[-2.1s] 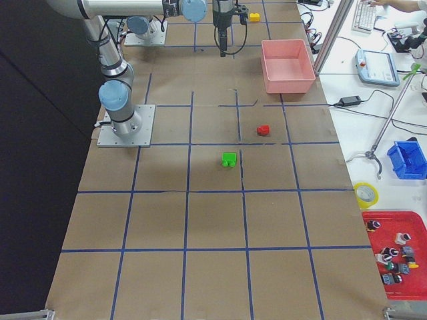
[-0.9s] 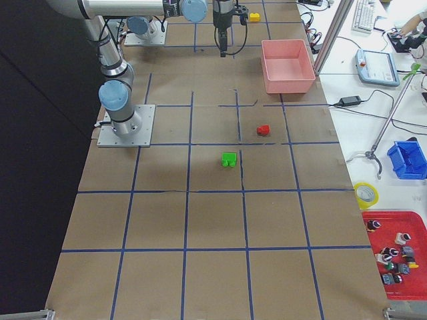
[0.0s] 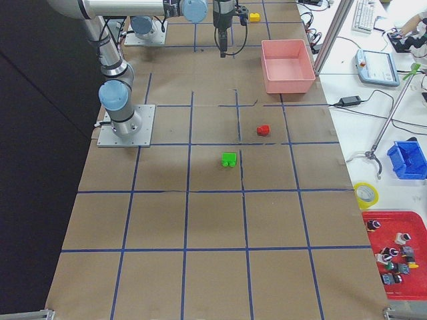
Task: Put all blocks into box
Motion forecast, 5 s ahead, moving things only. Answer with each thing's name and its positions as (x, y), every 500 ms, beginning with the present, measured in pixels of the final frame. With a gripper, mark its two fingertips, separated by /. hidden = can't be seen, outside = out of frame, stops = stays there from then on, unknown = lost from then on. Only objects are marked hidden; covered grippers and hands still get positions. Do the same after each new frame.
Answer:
robot's left gripper: outside outside outside outside outside/(227, 5) (224, 6)/(226, 12) (223, 8)/(225, 14) (223, 8)/(224, 14) (223, 9)/(224, 13) (224, 8)/(225, 12) outside
robot's right gripper: (222, 46)/(223, 58) (222, 46)/(223, 58) (223, 49)/(226, 61) (227, 65)/(231, 78) (237, 92)/(241, 107) (244, 121)/(249, 137) (236, 135)/(238, 152) (230, 141)/(231, 158) (230, 149)/(229, 166) (230, 152)/(231, 169) (229, 153)/(229, 170)

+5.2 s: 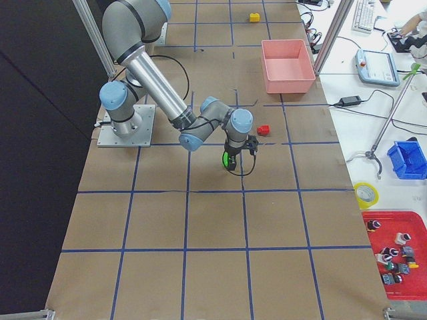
green block: (229, 159) (229, 159) (230, 159) (232, 157) (241, 150) (250, 142) (258, 124) (267, 103) (275, 71) (282, 51) (286, 55)
blue block: hidden hidden hidden (273, 27) (279, 40) (281, 54) hidden hidden hidden (282, 61) (282, 61)
robot's left gripper: outside outside (271, 1)/(272, 6) (277, 27)/(279, 32) (282, 41)/(285, 46) (288, 41)/(291, 46) (289, 32)/(294, 39) (284, 7)/(289, 12) outside outside/(264, 1) (259, 5)/(260, 11)
robot's right gripper: (228, 153)/(229, 170) (227, 153)/(228, 169) (227, 156)/(228, 168) (229, 155)/(230, 166) (239, 147)/(240, 159) (250, 139)/(253, 150) (259, 121)/(263, 132) (267, 88)/(271, 98) (273, 59)/(274, 69) (283, 49)/(283, 59) (285, 52)/(285, 62)

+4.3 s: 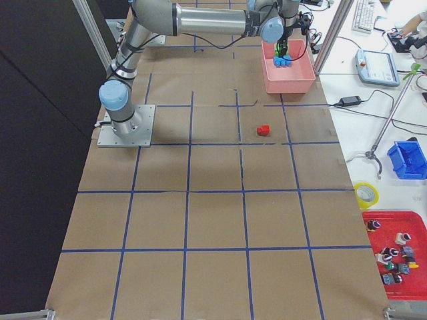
green block: (280, 49) (285, 54) (285, 62) (283, 73) hidden hidden hidden hidden (282, 74) hidden hidden
yellow block: hidden (254, 17) (254, 17) (254, 17) (254, 17) (254, 17) (254, 17) (256, 14) (260, 7) (268, 10) (278, 19)
robot's left gripper: outside (260, 2)/(261, 8) (257, 11)/(257, 18) (255, 14)/(256, 21) (254, 14)/(255, 21) (255, 14)/(256, 21) (256, 16)/(256, 21) (255, 17)/(256, 22) (259, 10)/(260, 14) (268, 1)/(269, 5) (277, 13)/(280, 18)
robot's right gripper: (280, 49)/(281, 59) (285, 52)/(285, 61) (285, 52)/(286, 64) (288, 55)/(291, 69) (279, 69)/(285, 81) (266, 99)/(270, 112) (259, 115)/(263, 129) (259, 123)/(262, 136) (261, 126)/(264, 138) (262, 127)/(264, 137) (265, 127)/(266, 133)

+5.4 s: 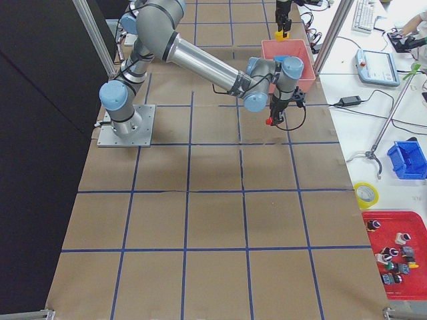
red block: (272, 121) (276, 99) (281, 77) hidden hidden (282, 61) stops
yellow block: (282, 36) hidden hidden (278, 69) stops
robot's left gripper: (280, 30)/(285, 34) (284, 41)/(289, 46) (283, 30)/(289, 36) (270, 4)/(274, 10) outside outside stops
robot's right gripper: (271, 122)/(272, 127) (277, 102)/(278, 109) (282, 74)/(283, 81) (283, 51)/(283, 58) (288, 44)/(288, 52) (288, 39)/(286, 55) (281, 50)/(283, 65) (266, 46)/(270, 59) (238, 41)/(242, 55) (224, 51)/(227, 64) (226, 47)/(229, 59)

